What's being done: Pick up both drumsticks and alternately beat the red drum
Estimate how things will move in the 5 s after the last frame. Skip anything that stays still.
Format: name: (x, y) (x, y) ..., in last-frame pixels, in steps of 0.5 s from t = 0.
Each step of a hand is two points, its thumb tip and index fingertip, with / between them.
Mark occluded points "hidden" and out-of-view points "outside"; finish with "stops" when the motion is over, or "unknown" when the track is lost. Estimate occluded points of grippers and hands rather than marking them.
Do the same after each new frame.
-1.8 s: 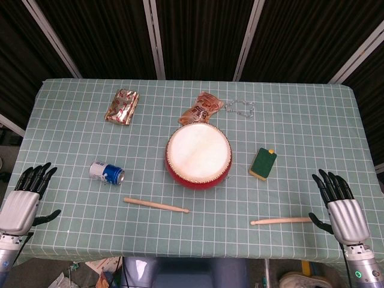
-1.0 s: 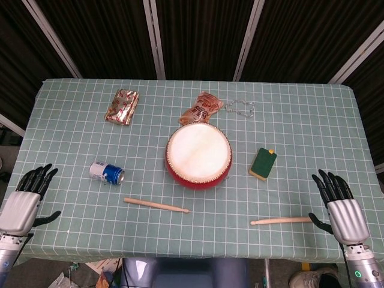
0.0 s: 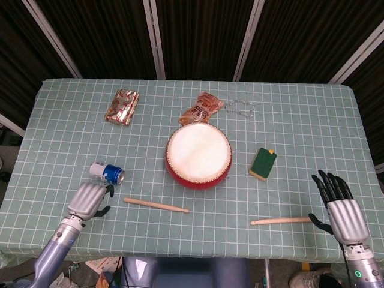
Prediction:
wooden drumstick: (157, 205) (157, 205) (157, 206) (157, 204) (155, 194) (137, 183) (134, 184) (131, 185) stops
left robot hand: (109, 208)/(111, 196) (128, 206)/(131, 197) (133, 204)/(136, 197) (133, 203)/(136, 196) (130, 193)/(131, 187) (112, 184)/(112, 178) (109, 185)/(110, 179) stops
right robot hand: (310, 215)/(313, 176) (310, 214)/(313, 175) (310, 214)/(313, 175) (310, 214)/(313, 175) (309, 215)/(313, 177) (302, 220)/(301, 206) (296, 221)/(296, 209) (293, 223)/(292, 214) (294, 223)/(294, 215) (296, 223)/(296, 215) (299, 223)/(298, 216)

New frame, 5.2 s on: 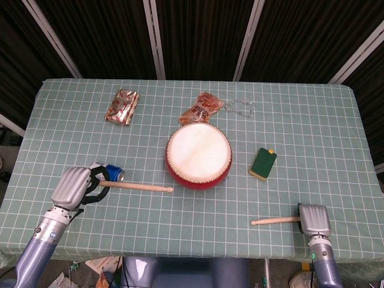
wooden drumstick: (131, 186) (130, 186) (129, 184) (131, 167) (132, 149) (137, 139) (143, 131) (139, 125) (134, 128) (152, 131) (172, 139)
wooden drumstick: (284, 220) (281, 218) (284, 205) (295, 180) (284, 161) (262, 161) (252, 151) (229, 145) (243, 144) (270, 136) (285, 141)
left robot hand: (107, 187)/(108, 180) (106, 187)/(107, 180) (106, 185)/(106, 179) (107, 169)/(108, 162) (110, 152)/(110, 145) (115, 142)/(115, 136) (121, 134)/(121, 128) (116, 128)/(116, 122) (112, 132)/(112, 126) (129, 133)/(129, 127) (147, 139)/(148, 133)
right robot hand: (299, 223)/(299, 216) (296, 223)/(297, 216) (302, 211)/(303, 204) (312, 189)/(315, 183) (302, 170)/(304, 163) (278, 169)/(280, 162) (274, 166)/(271, 151) (245, 153)/(247, 146) (264, 149)/(263, 142) (287, 146)/(289, 139) (301, 151)/(304, 145)

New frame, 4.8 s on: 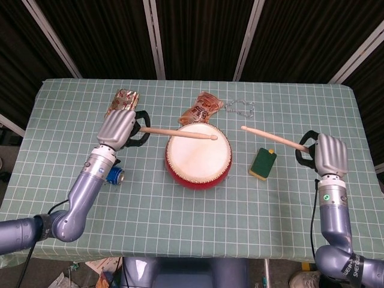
wooden drumstick: (172, 133) (173, 147) (170, 159) (171, 131) (133, 127) (118, 125) (113, 123) (123, 126) (152, 126) (177, 124) (167, 143)
wooden drumstick: (281, 140) (291, 141) (299, 142) (291, 139) (267, 140) (252, 145) (244, 149) (254, 146) (279, 144) (281, 145) (282, 147)
left robot hand: (147, 134)/(148, 127) (147, 147)/(149, 141) (144, 161)/(146, 155) (144, 134)/(145, 127) (111, 133)/(110, 126) (97, 132)/(96, 125) (93, 130)/(93, 123) (102, 131)/(102, 124) (128, 129)/(129, 122) (151, 126)/(152, 119) (142, 144)/(144, 138)
right robot hand: (298, 151)/(301, 144) (306, 152)/(309, 146) (313, 153)/(316, 147) (306, 149)/(309, 143) (285, 149)/(287, 142) (271, 151)/(271, 145) (264, 153)/(263, 146) (273, 151)/(273, 144) (297, 153)/(300, 146) stops

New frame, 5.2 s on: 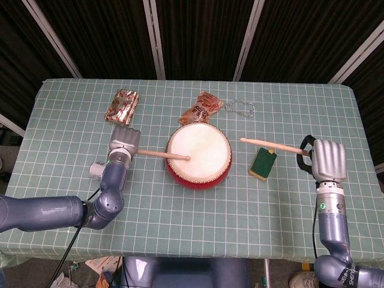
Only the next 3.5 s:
wooden drumstick: (159, 154) (167, 148) (156, 182) (154, 198) (156, 201) (156, 205) (152, 221) (151, 229)
wooden drumstick: (282, 147) (287, 154) (292, 184) (293, 199) (293, 203) (290, 205) stops
left robot hand: (134, 155)/(137, 149) (142, 146)/(143, 140) (131, 180)/(132, 174) (129, 197)/(131, 191) (131, 201)/(133, 195) (131, 203)/(133, 195) (129, 208)/(132, 188) (127, 203)/(133, 173)
right robot hand: (299, 155)/(301, 148) (305, 161)/(307, 155) (311, 190)/(312, 184) (312, 203)/(313, 196) (312, 206)/(312, 200) (312, 208)/(311, 199) (314, 211)/(309, 189) (316, 209)/(311, 182)

